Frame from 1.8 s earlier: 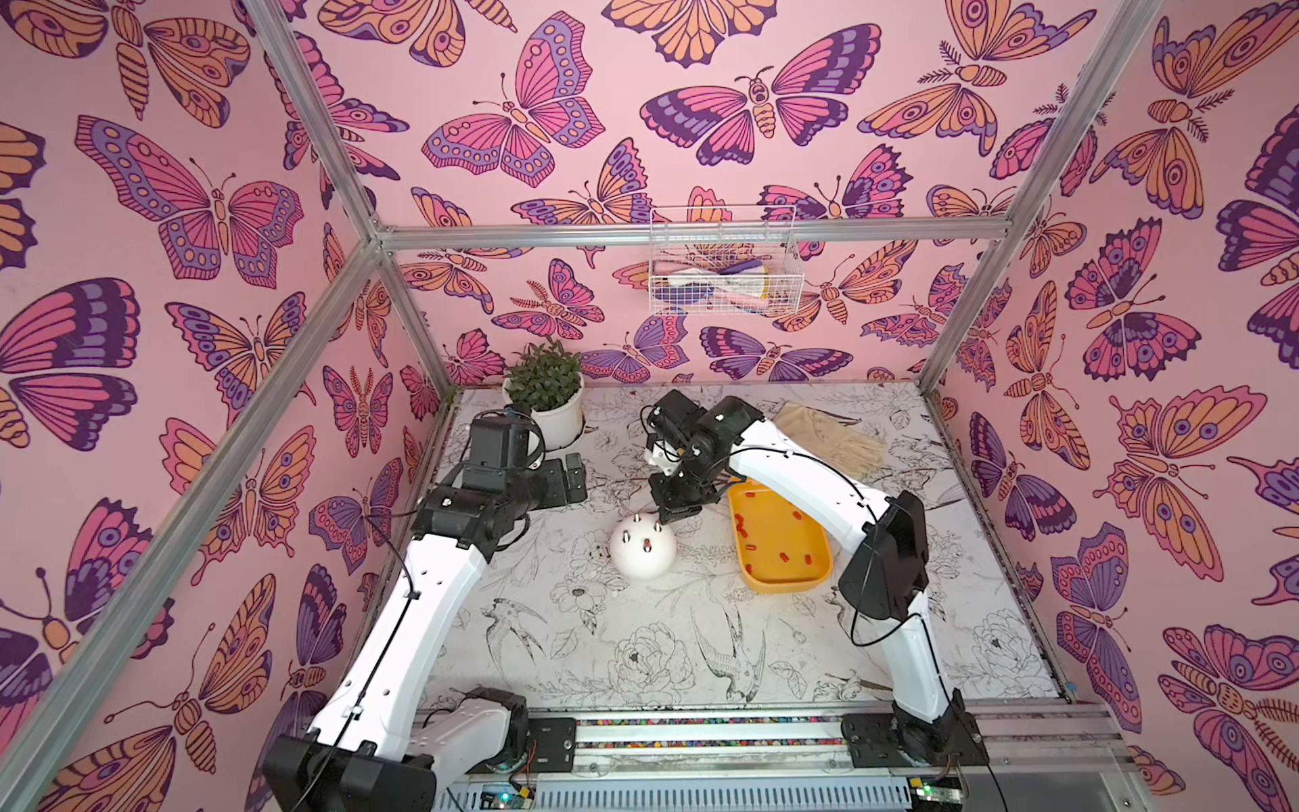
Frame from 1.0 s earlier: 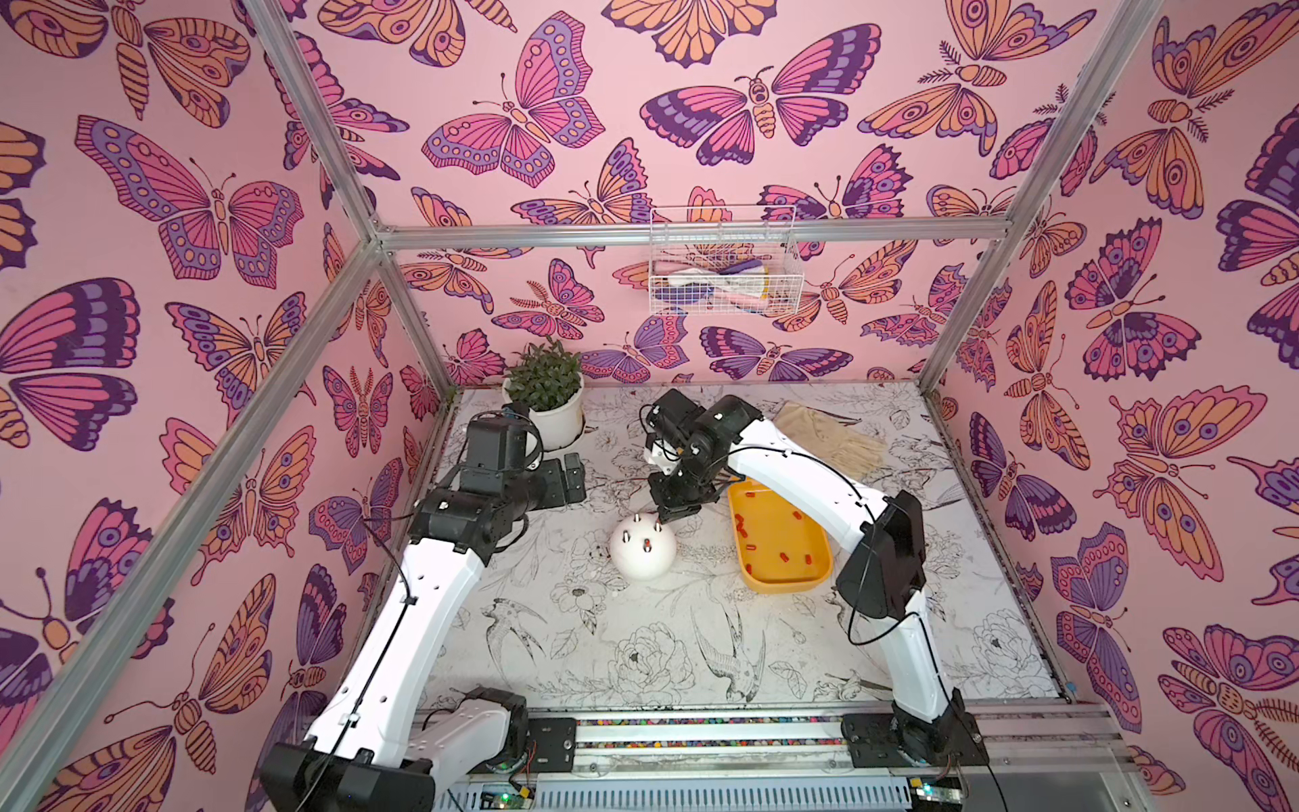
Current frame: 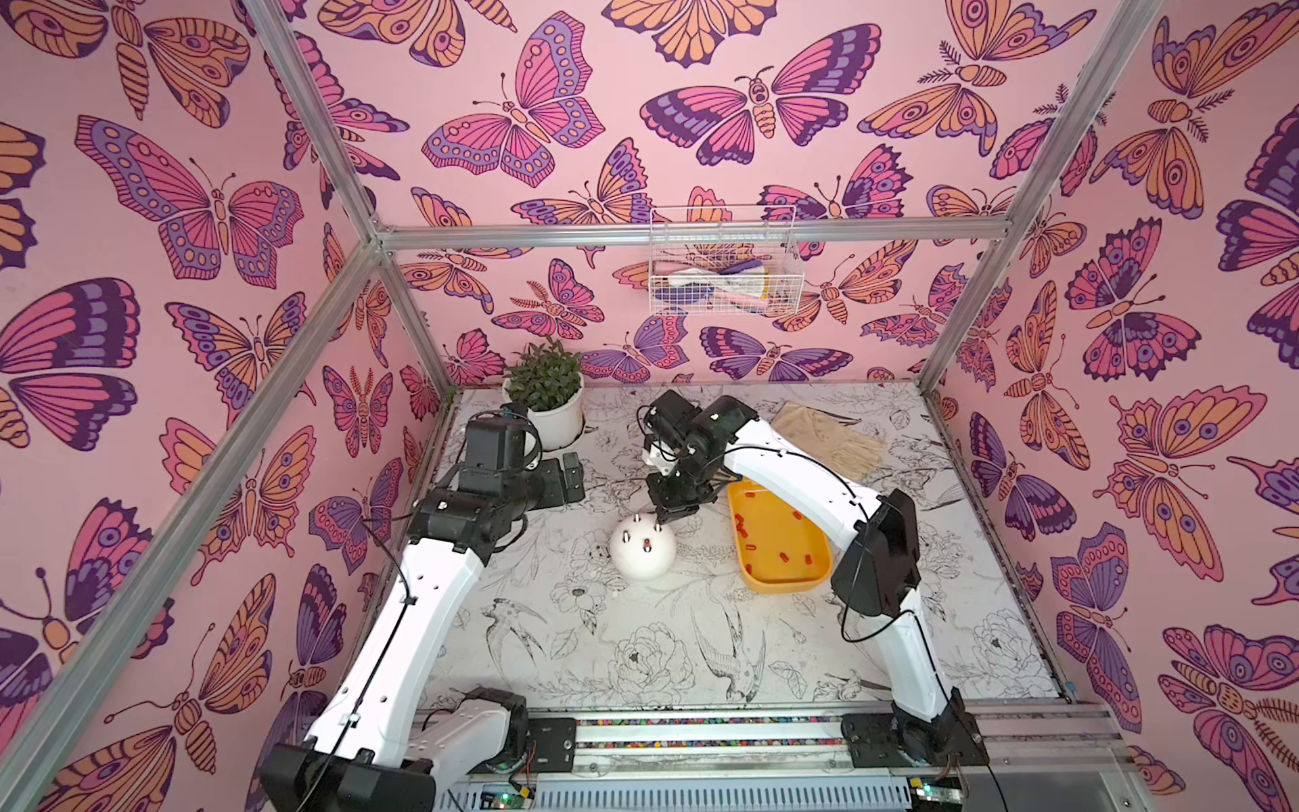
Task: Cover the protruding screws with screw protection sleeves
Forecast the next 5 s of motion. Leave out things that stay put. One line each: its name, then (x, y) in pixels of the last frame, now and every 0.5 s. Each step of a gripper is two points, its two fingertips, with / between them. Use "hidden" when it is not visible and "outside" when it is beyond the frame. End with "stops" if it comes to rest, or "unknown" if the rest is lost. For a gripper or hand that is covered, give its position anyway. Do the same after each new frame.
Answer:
robot's left gripper: (529, 474)/(583, 466) (529, 474)/(583, 466) (529, 473)/(583, 466) (529, 473)/(583, 466) (529, 474)/(583, 466) (528, 474)/(582, 466) (528, 474)/(582, 466) (527, 474)/(581, 466) (526, 473)/(580, 465) (537, 475)/(584, 466) (558, 491)/(583, 484)
robot's right gripper: (658, 522)/(659, 522) (658, 522)/(659, 522) (657, 522)/(658, 522) (656, 523)/(658, 522) (655, 523)/(658, 522) (652, 522)/(657, 521) (651, 523)/(659, 521) (649, 523)/(661, 520) (652, 516)/(665, 513) (672, 513)/(680, 511) (682, 517)/(686, 517)

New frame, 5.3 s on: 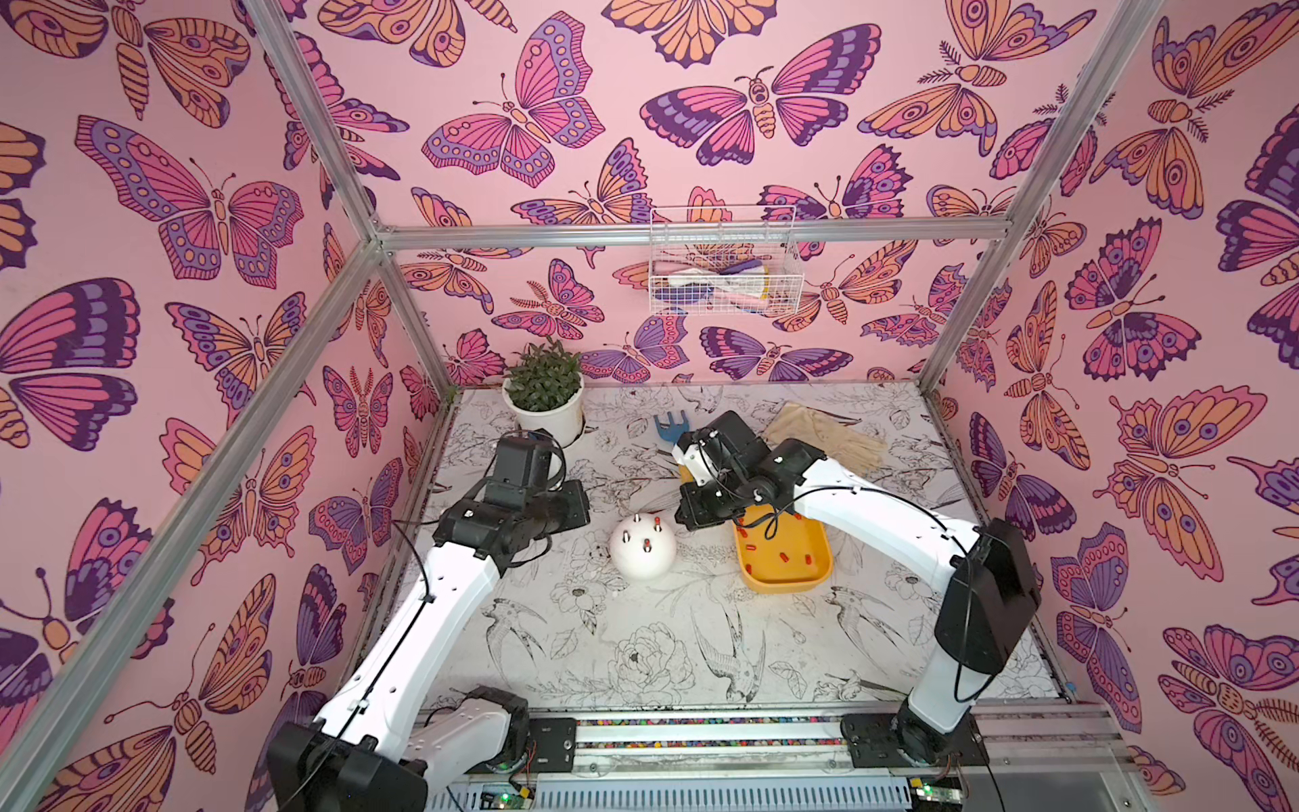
robot's left gripper: (581, 498)/(590, 496) (631, 491)/(631, 491) (648, 484)/(649, 484) (650, 491)/(650, 491) (649, 493)/(649, 493) (649, 493)/(649, 493) (649, 497)/(649, 497) (649, 502)/(649, 502) (648, 504)/(648, 504) (638, 474)/(638, 474) (589, 472)/(614, 470)
robot's right gripper: (676, 518)/(677, 518) (661, 510)/(662, 510) (658, 508)/(659, 508) (657, 515)/(658, 515) (657, 517)/(658, 517) (658, 519)/(658, 519) (656, 518)/(657, 518) (656, 518)/(656, 518) (657, 519)/(657, 519) (669, 514)/(673, 514) (735, 501)/(744, 500)

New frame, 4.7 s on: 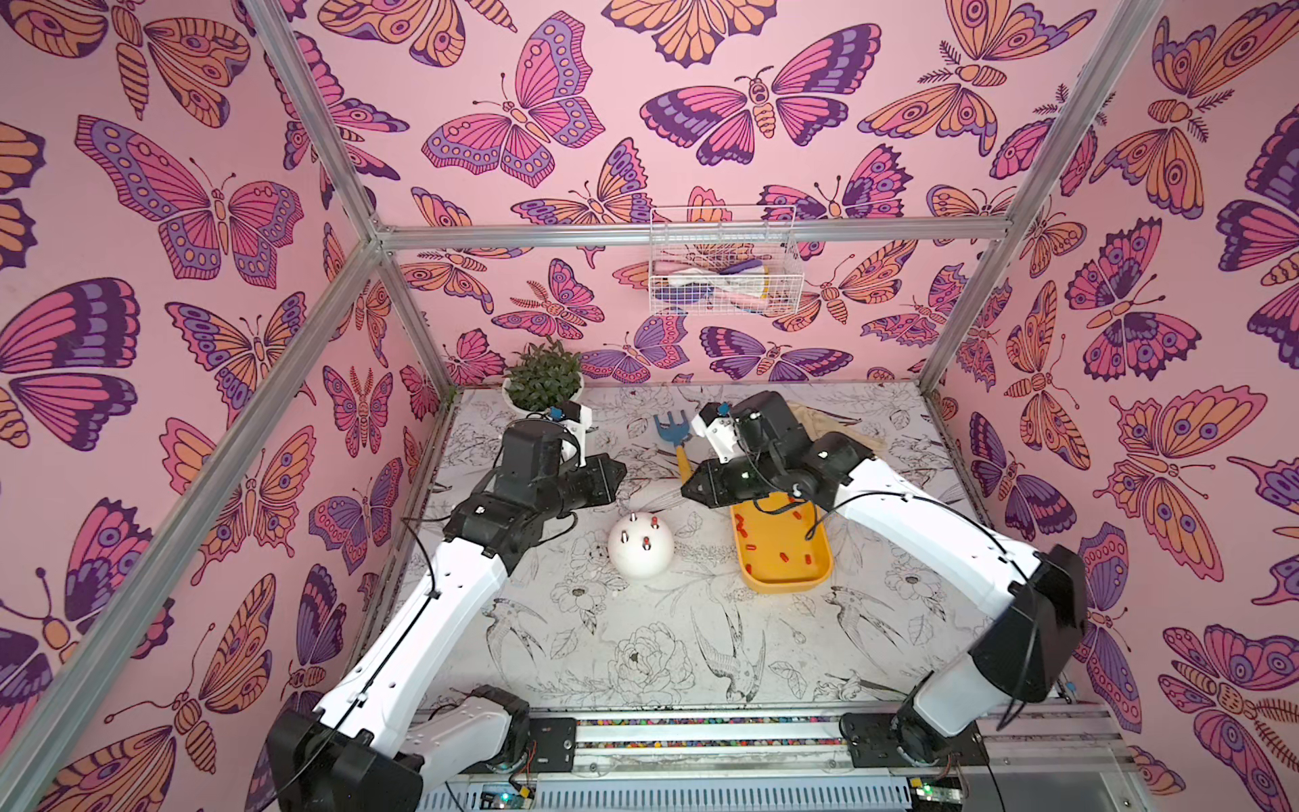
robot's left gripper: (623, 467)/(627, 467) (566, 472)/(609, 470) (539, 475)/(593, 474) (510, 478)/(568, 475) stops
robot's right gripper: (683, 491)/(690, 490) (762, 513)/(772, 512) (795, 507)/(806, 506) (795, 509)/(806, 507) (795, 514)/(805, 511) stops

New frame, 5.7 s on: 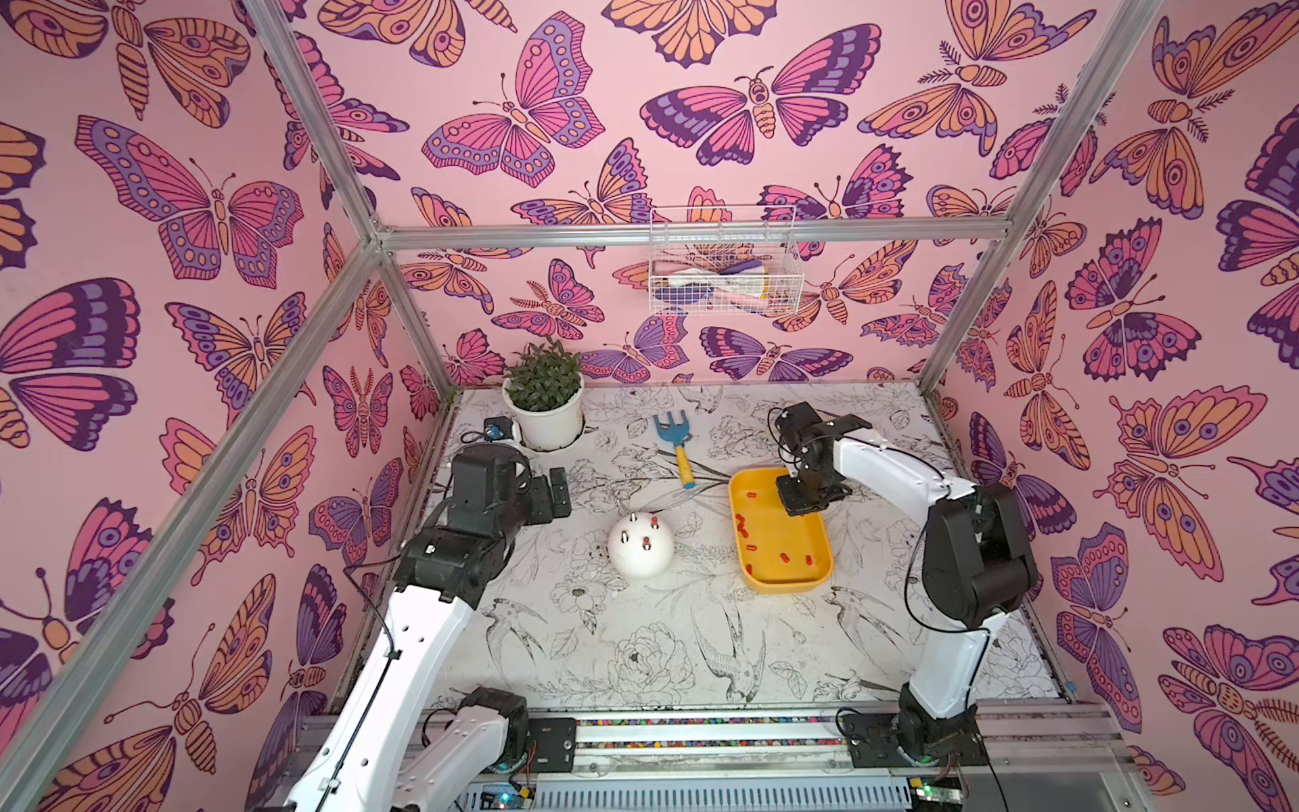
robot's left gripper: (506, 478)/(564, 473) (508, 478)/(565, 473) (508, 478)/(565, 473) (508, 478)/(566, 473) (508, 479)/(566, 473) (508, 479)/(566, 473) (508, 479)/(566, 473) (508, 479)/(566, 473) (508, 478)/(565, 473) (516, 481)/(571, 473) (549, 494)/(599, 484)
robot's right gripper: (798, 512)/(801, 511) (780, 532)/(783, 531) (772, 535)/(775, 534) (771, 535)/(775, 534) (769, 535)/(777, 533) (771, 540)/(780, 539) (772, 540)/(779, 539) (772, 540)/(777, 539) (773, 540)/(776, 539) (775, 532)/(779, 531) (766, 523)/(770, 522)

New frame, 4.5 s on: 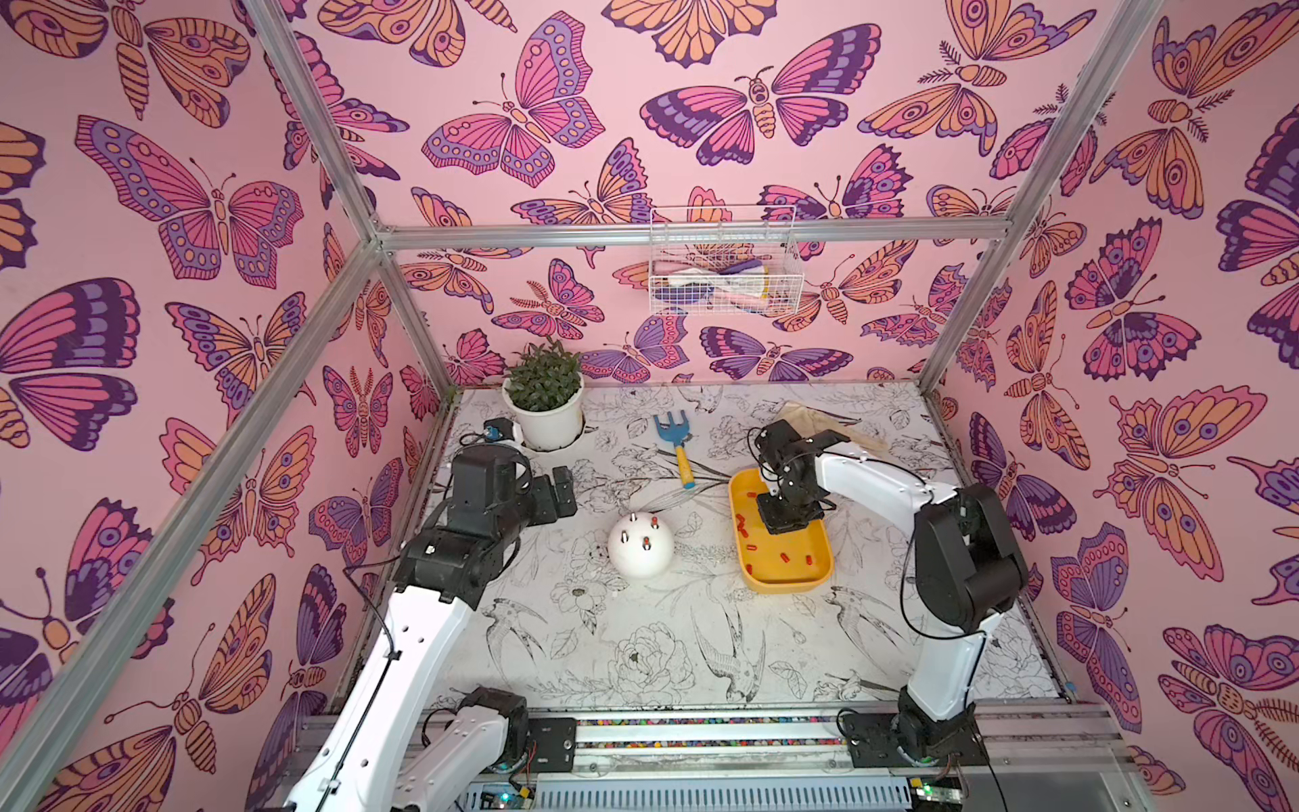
robot's left gripper: (516, 481)/(571, 473) (549, 494)/(599, 484) (637, 500)/(683, 497) (690, 480)/(732, 477) (717, 477)/(758, 475) (733, 485)/(773, 485) stops
robot's right gripper: (775, 532)/(779, 531) (766, 523)/(770, 522) (762, 517)/(765, 516) (764, 513)/(767, 512) (765, 512)/(768, 511) (768, 507)/(771, 506) stops

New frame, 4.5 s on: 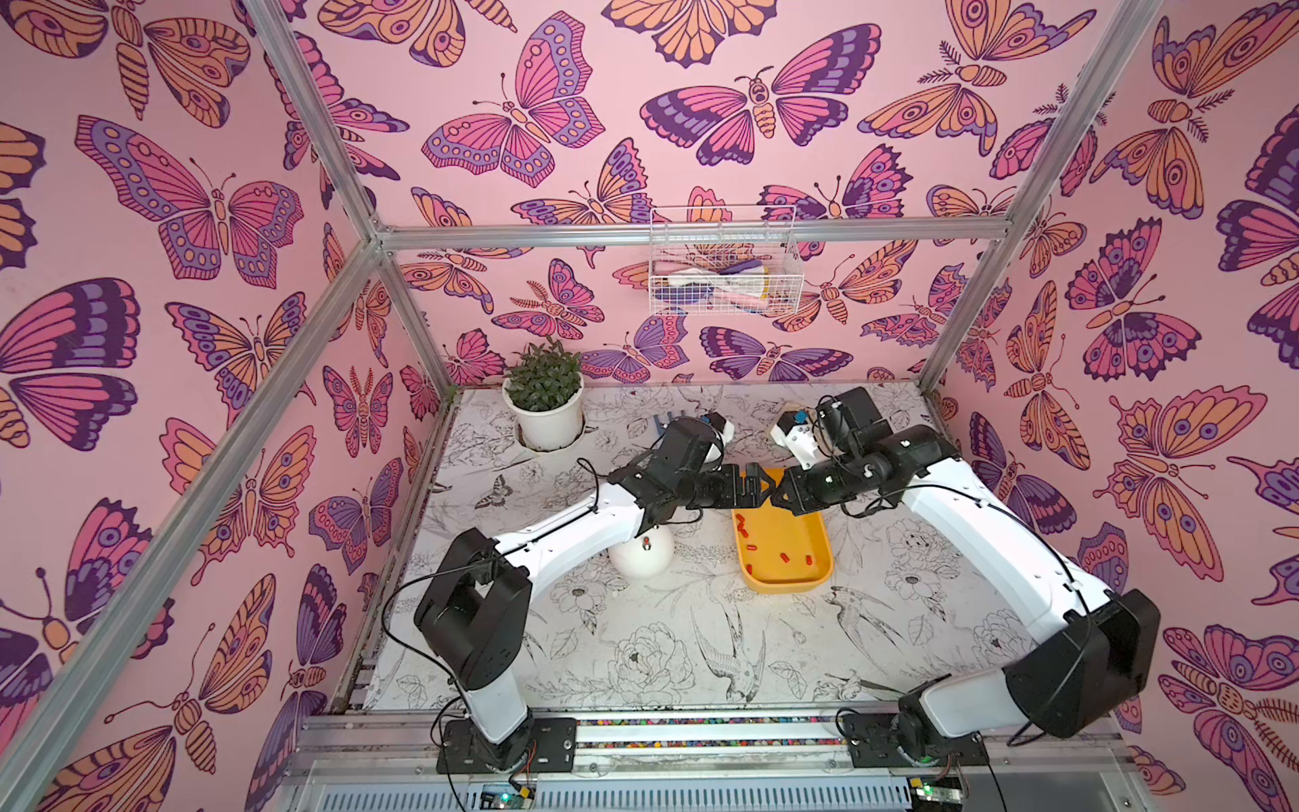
red screw sleeve: (769, 499) (769, 498) (769, 498) (769, 497) (769, 497) (769, 497) (769, 496) (771, 502) (732, 503) (684, 500) (658, 495)
robot's left gripper: (734, 485)/(774, 484) (733, 486)/(773, 485) (730, 488)/(771, 487) (730, 488)/(771, 487) (729, 489)/(771, 488) (730, 491)/(771, 490) (725, 488)/(767, 487) (666, 449)/(709, 444) (569, 451)/(616, 441) (559, 477)/(605, 465) (550, 483)/(597, 471)
robot's right gripper: (771, 501)/(774, 500) (771, 500)/(775, 500) (771, 499)/(774, 499) (771, 498)/(774, 498) (770, 498)/(773, 498) (770, 498)/(773, 497) (769, 495)/(772, 494) (773, 499)/(775, 499) (737, 507)/(739, 506) (680, 499)/(682, 497) (659, 495)/(661, 494)

